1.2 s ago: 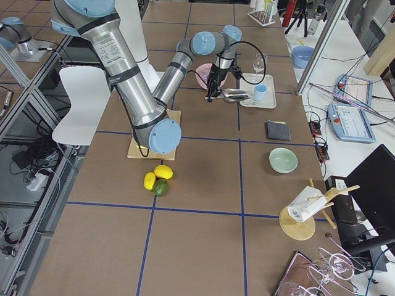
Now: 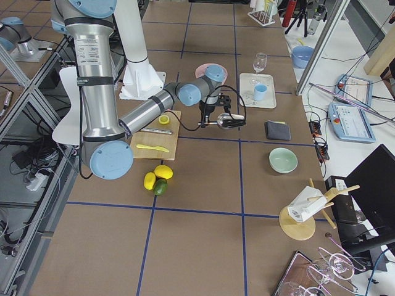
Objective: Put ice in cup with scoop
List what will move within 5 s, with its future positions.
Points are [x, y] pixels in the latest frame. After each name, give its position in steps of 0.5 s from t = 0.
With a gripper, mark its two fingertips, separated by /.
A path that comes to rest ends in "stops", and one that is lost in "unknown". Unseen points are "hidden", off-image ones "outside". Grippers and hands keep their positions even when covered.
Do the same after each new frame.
metal scoop: [228, 121] [219, 131] [216, 134] [213, 137] [210, 140] stops
robot's right gripper: [202, 124]/[202, 127] [194, 131]/[194, 134] [190, 135]/[190, 138] [187, 139]/[187, 142] [184, 140]/[184, 143] [184, 140]/[184, 144] [186, 135]/[185, 145] [199, 129]/[199, 142] [218, 142]/[222, 157] [222, 176]/[227, 196] [219, 184]/[221, 206]

